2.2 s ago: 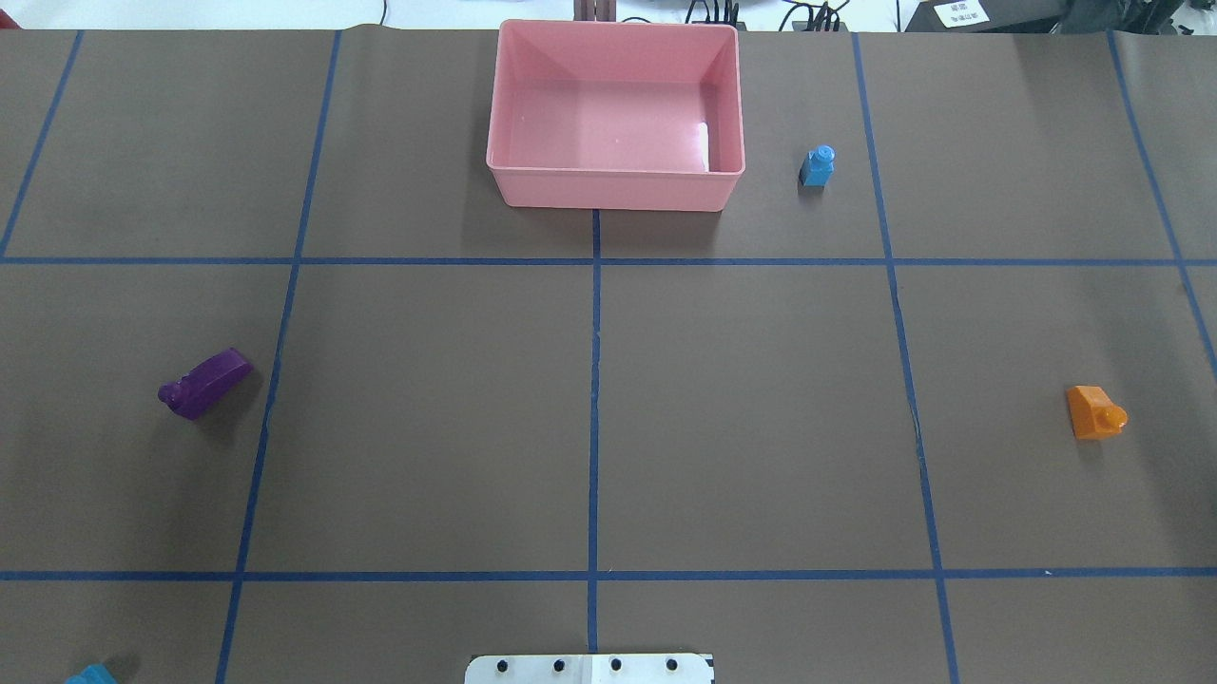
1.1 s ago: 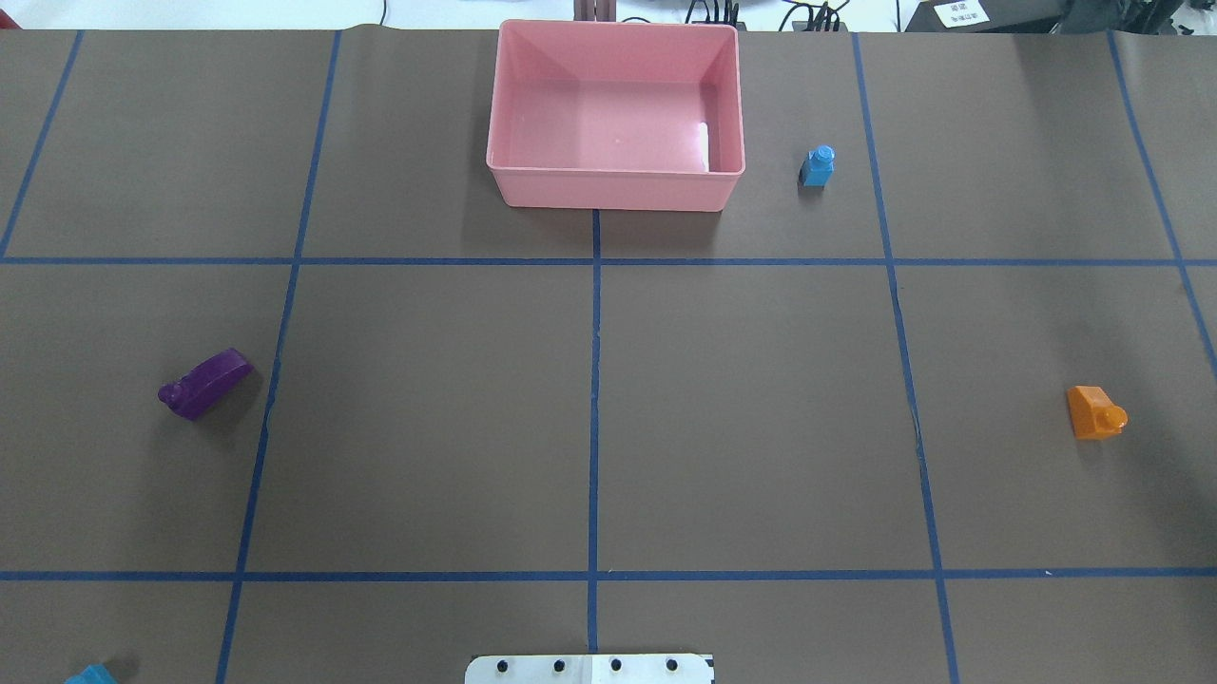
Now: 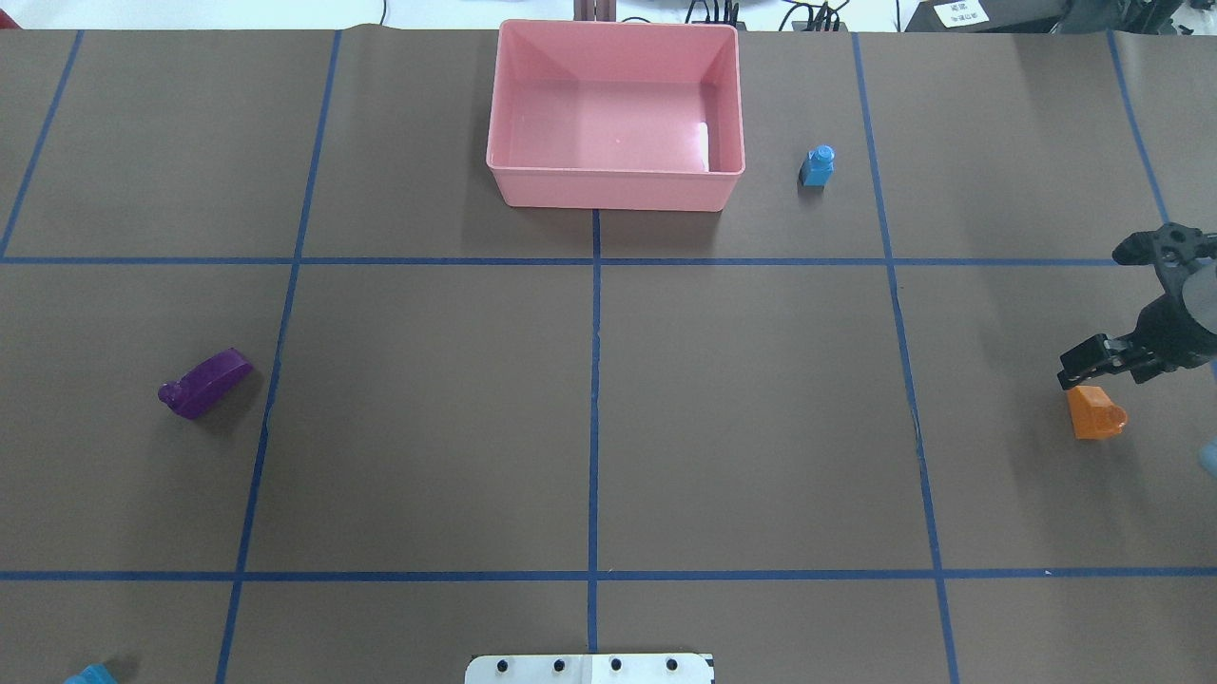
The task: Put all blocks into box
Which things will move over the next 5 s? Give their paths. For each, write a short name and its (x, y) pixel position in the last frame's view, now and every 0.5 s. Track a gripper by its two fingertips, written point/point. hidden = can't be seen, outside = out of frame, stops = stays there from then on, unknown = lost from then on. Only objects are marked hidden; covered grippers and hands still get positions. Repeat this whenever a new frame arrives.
orange block: (1095, 412) (1095, 412) (1097, 408) (1123, 349) (1138, 279) (1070, 164) (969, 114) (864, 77) (761, 46) (683, 44) (634, 96)
purple block: (205, 382) (205, 382) (205, 382) (205, 382) (205, 382) (205, 382) (205, 382) (207, 383) (213, 388) (204, 366) (223, 269)
robot's left gripper: outside outside outside outside/(51, 202) (80, 259)/(149, 281) (148, 329)/(207, 365) (166, 357)/(220, 396) (173, 375)/(223, 415) (201, 401)/(222, 418) (195, 395)/(215, 410) (202, 299)/(226, 310)
robot's right gripper: (1060, 381)/(1128, 375) (1059, 417)/(1126, 410) (1072, 427)/(1110, 423) (1091, 393)/(1116, 392) (1111, 292)/(1135, 295) (1036, 158)/(1064, 165) (935, 112)/(966, 120) (835, 91)/(866, 100) (734, 58)/(764, 64) (659, 48)/(686, 51) (619, 77)/(654, 78)

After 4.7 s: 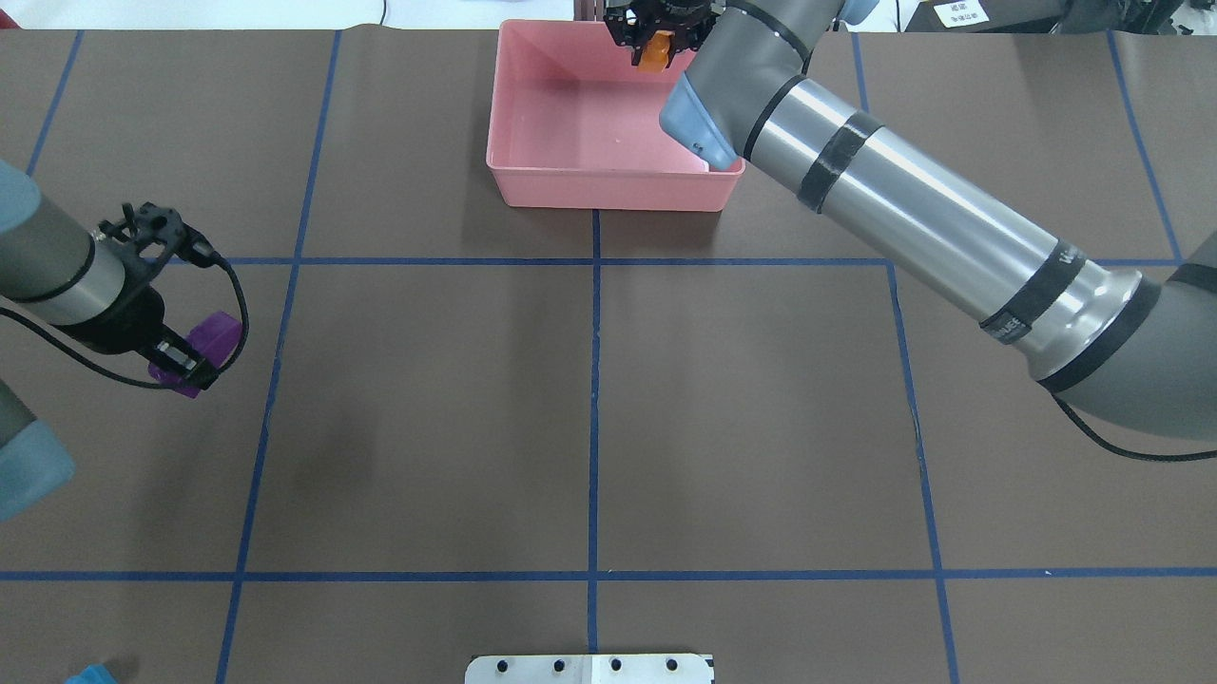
orange block: (656, 47) (620, 127) (612, 133) (612, 133) (612, 133) (612, 133) (615, 132) (630, 128) (641, 125) stops
purple block: (198, 353) (239, 216) (371, 80) (487, 22) (551, 31) (589, 69) (581, 84) (556, 122) (533, 150) (523, 150) (523, 150)
small blue block: hidden (818, 165) (818, 165) (818, 165) (818, 165) (818, 165) (818, 164) (821, 159) (826, 137) (800, 66) (730, 22)
robot's left gripper: (191, 369)/(212, 383) (234, 237)/(259, 245) (380, 97)/(409, 94) (498, 22)/(525, 13) (568, 51)/(595, 45) (578, 85)/(604, 81) (577, 91)/(602, 88) (574, 95)/(617, 89) (570, 83)/(638, 73) (525, 65)/(600, 61) (313, 166)/(389, 188)
robot's right gripper: (637, 61)/(663, 63) (612, 80)/(661, 81) (650, 40)/(723, 40) (790, 53)/(862, 33) (833, 115)/(896, 96) (797, 158)/(857, 141) (781, 169)/(840, 153) (796, 176)/(841, 164) (809, 151)/(831, 145) (789, 65)/(814, 63) (704, 20)/(730, 20)

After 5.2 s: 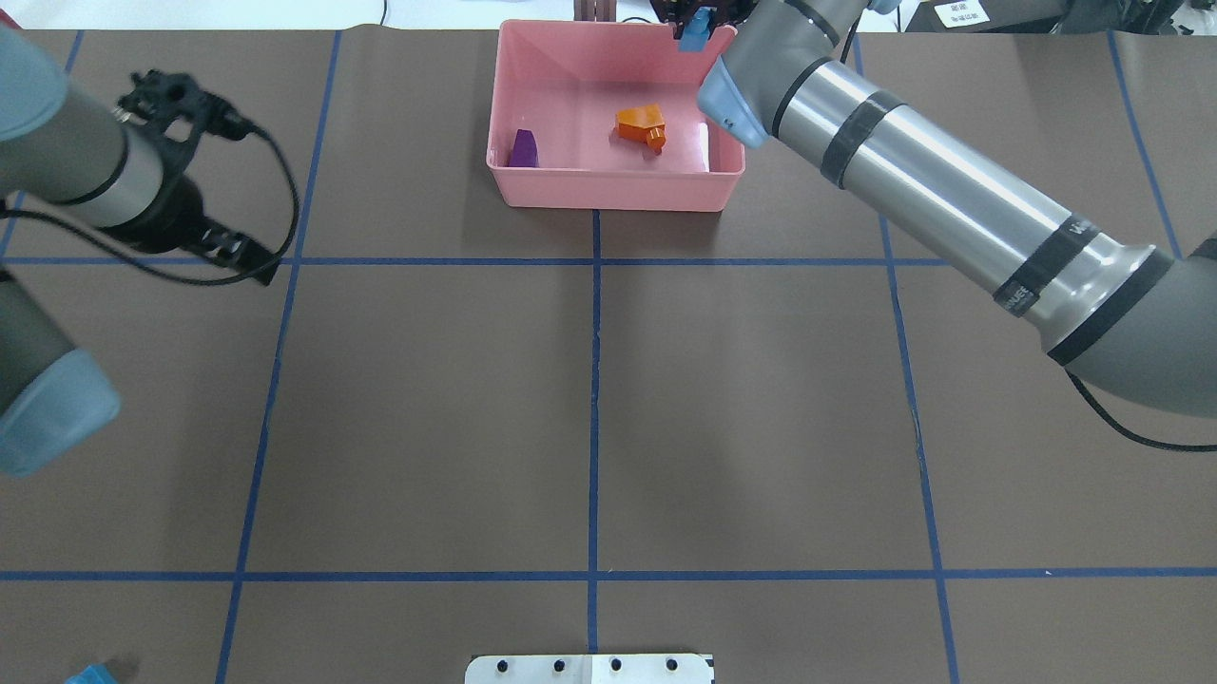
small blue block: (696, 29) (662, 59) (640, 107) (621, 163) stops
long blue studded block: (89, 678) (89, 678) (89, 678) (89, 678) (89, 678) (89, 678) (87, 678) (84, 678) (126, 596) (178, 495) (272, 338)
robot's left gripper: (199, 242)/(274, 273) (64, 379)/(137, 414) (17, 536)/(87, 571) outside/(47, 669) outside outside outside outside outside (118, 564)/(140, 569) (257, 310)/(282, 307)
robot's right gripper: (677, 33)/(703, 34) (646, 62)/(671, 62) (627, 81)/(653, 82) (602, 61)/(668, 64) (620, 36)/(694, 36) (773, 81)/(857, 63) (978, 121)/(1067, 91) (1184, 155)/outside outside outside outside

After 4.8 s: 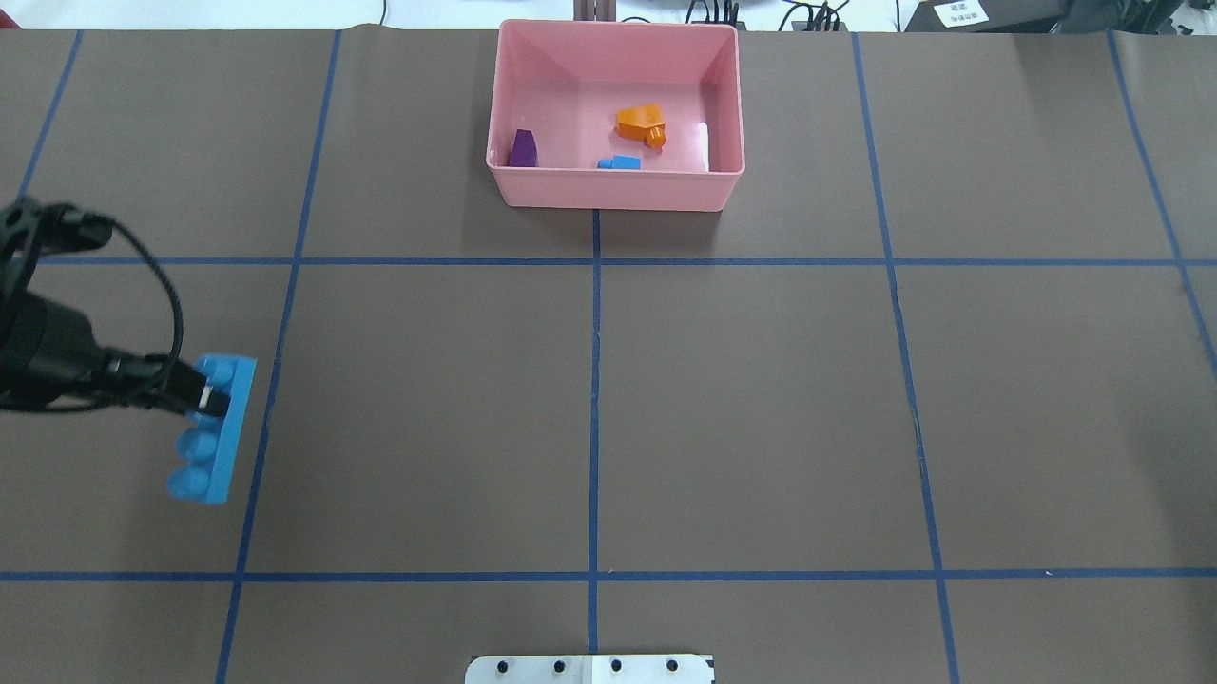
long blue studded block: (213, 427) (396, 173) (584, 9) (619, 29) (653, 49) (673, 84) (684, 129) (690, 158) stops
robot's left gripper: (209, 398)/(232, 399) (384, 143)/(410, 134) outside outside (646, 2)/outside (634, 47)/(672, 31) (623, 54)/(690, 24) (638, 43)/(707, 12) (647, 33)/outside (576, 67)/(644, 35) (385, 52)/(448, 27)

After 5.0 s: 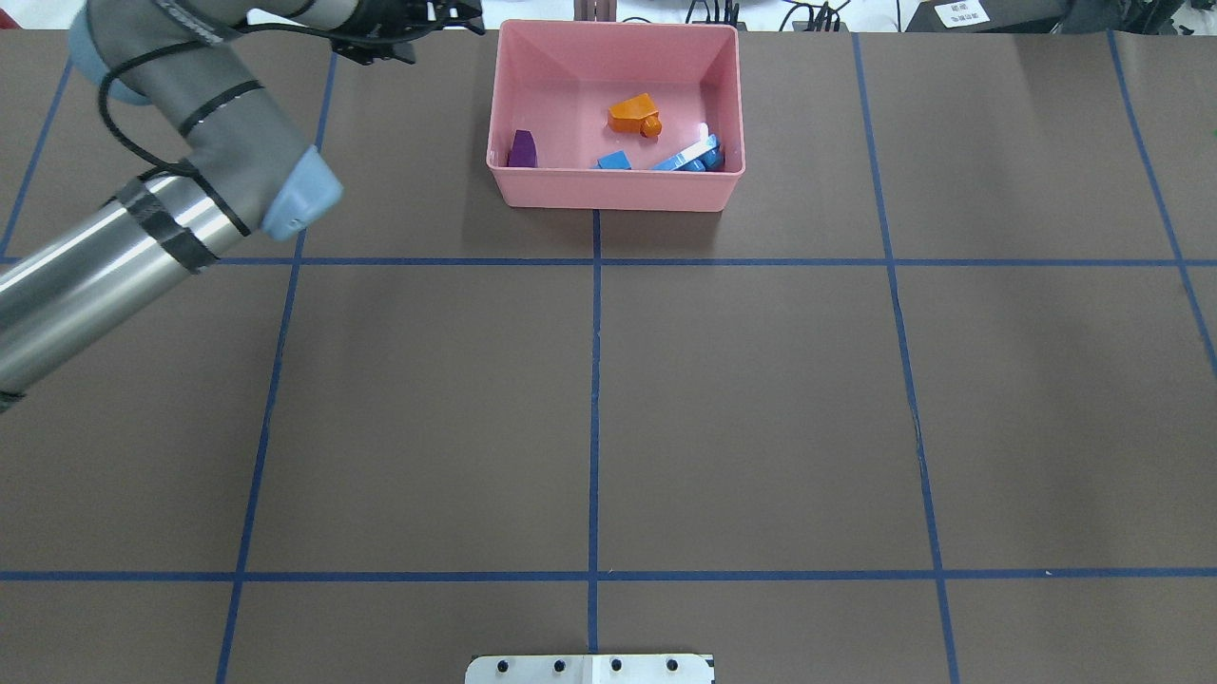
green block: hidden (860, 34) (777, 37) (664, 81) (675, 155) stops
robot's left gripper: (401, 53)/(464, 28) (124, 76)/(191, 71) outside/(4, 184) outside outside outside outside outside outside stops
robot's right gripper: outside (949, 24)/(976, 26) (738, 1)/(763, 4) (651, 22)/(677, 25) (659, 4)/(731, 1) (889, 3)/outside (1148, 111)/(1209, 81) outside outside outside outside

